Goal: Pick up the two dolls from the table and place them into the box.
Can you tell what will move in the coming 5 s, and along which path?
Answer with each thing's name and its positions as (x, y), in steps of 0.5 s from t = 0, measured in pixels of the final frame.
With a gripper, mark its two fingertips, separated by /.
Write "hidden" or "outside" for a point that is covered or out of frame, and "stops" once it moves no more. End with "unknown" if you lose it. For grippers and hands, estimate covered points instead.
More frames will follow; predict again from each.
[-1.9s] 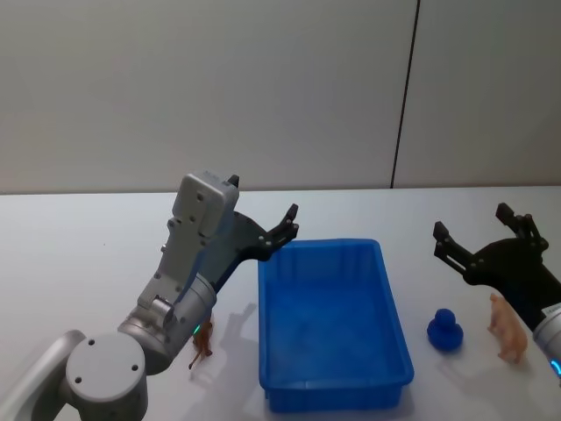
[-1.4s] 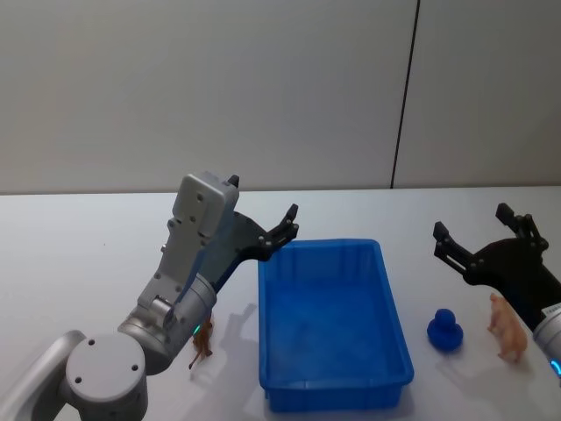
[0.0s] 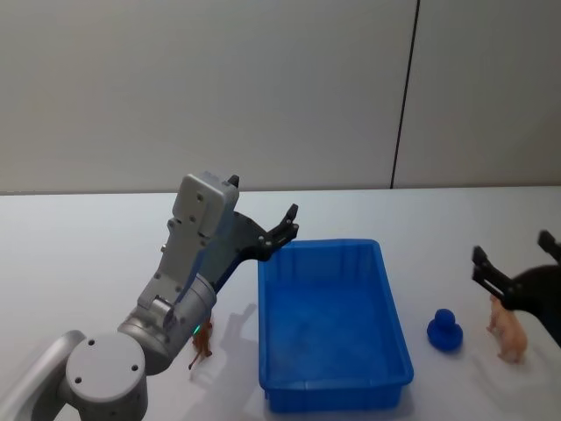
pink toy pig: (508, 328) (508, 328) (508, 328) (508, 328) (508, 328) (505, 326) (493, 300) (479, 268) (465, 236) (419, 231) (366, 232)
robot's right gripper: (475, 254)/(537, 238) (510, 299)/outside (510, 325)/outside (491, 336)/(547, 326) (480, 342)/(531, 333) (488, 341)/(514, 337) (492, 338)/(512, 334) (493, 299)/(514, 293) (458, 255)/(479, 247) (404, 239)/(423, 230) (354, 258)/(370, 248)

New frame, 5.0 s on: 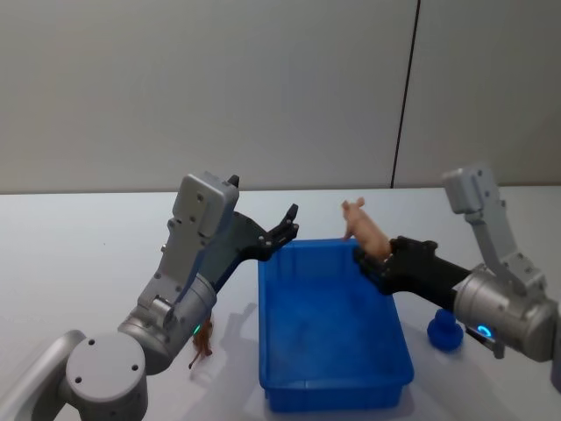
pink toy pig: (366, 232) (309, 342) (307, 352) stops
blue rubber duck: (445, 331) (445, 331) (445, 331) (445, 331) (445, 331) (445, 331) (445, 331) (445, 331) (445, 331) (444, 322) (443, 307)
robot's right gripper: (354, 258)/(370, 248) (320, 281)/(348, 263) (315, 283)/(353, 258) (372, 257)/(414, 232) (432, 289)/(478, 267) (447, 326)/(495, 304) (449, 337)/(498, 317) (431, 336)/(478, 318) (414, 338)/(458, 321) (417, 334)/(443, 323) (420, 326)/(441, 317)

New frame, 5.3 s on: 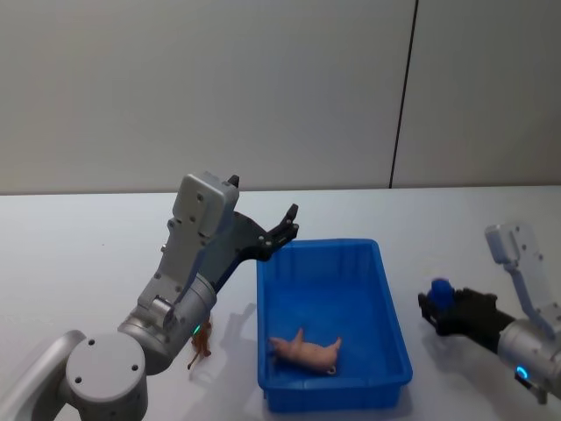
blue rubber duck: (442, 298) (420, 247) (388, 227) (366, 251) (361, 315) (366, 319) stops
robot's left gripper: (235, 177)/(291, 205) (235, 177)/(291, 205) (235, 177)/(291, 205) (235, 177)/(291, 205) (235, 177)/(291, 205) (235, 177)/(291, 206) (235, 177)/(291, 205) (235, 177)/(291, 206) (223, 190)/(279, 217) (193, 228)/(248, 253) (181, 278)/(234, 299)
robot's right gripper: (423, 301)/(442, 294) (405, 247)/(420, 239) (371, 232)/(381, 225) (350, 259)/(357, 254) (331, 289)/(354, 273) (330, 283)/(365, 260) (362, 240)/(400, 223) (415, 216)/(457, 207) (475, 205)/(521, 208) (529, 205)/outside (548, 207)/outside

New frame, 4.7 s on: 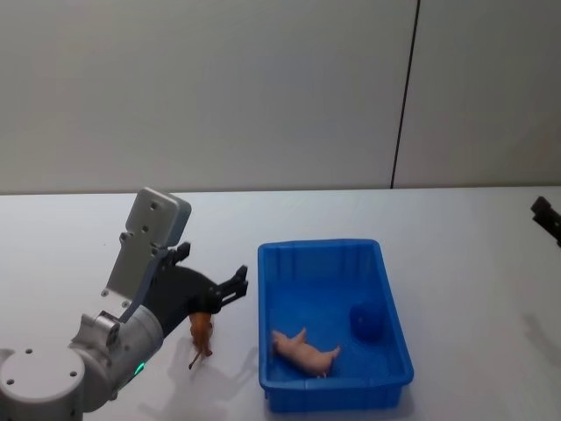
brown toy lion: (200, 316) (200, 316) (200, 316) (200, 316) (200, 314) (201, 312) (201, 297) (199, 262) (232, 211) (277, 196) (310, 235)
robot's left gripper: (185, 248)/(239, 271) (182, 299)/(233, 318) (181, 319)/(231, 335) (169, 314)/(219, 326) (174, 310)/(222, 319) (188, 311)/(215, 315) (191, 305)/(209, 308) (191, 260)/(210, 263) (227, 204)/(246, 207) (276, 194)/(294, 197) (310, 220)/(327, 223)
robot's right gripper: (540, 206)/outside (551, 207)/outside (554, 207)/outside stops

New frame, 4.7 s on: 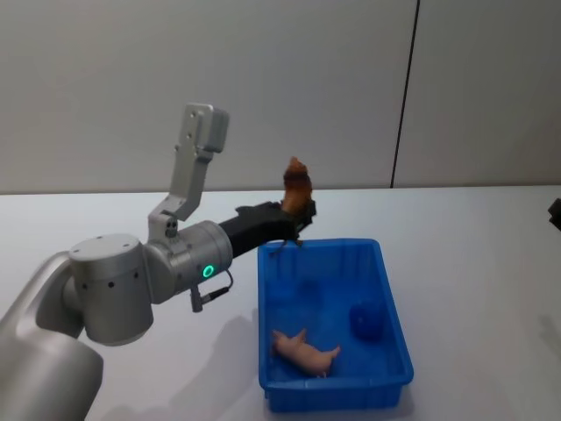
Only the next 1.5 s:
blue rubber duck: (367, 321) (365, 325) (362, 329) (359, 332)
brown toy lion: (296, 197) (320, 259) (332, 297) (330, 298)
robot's left gripper: (295, 203)/(312, 206) (312, 226)/(336, 230) (306, 227)/(349, 234) (281, 195)/(328, 203)

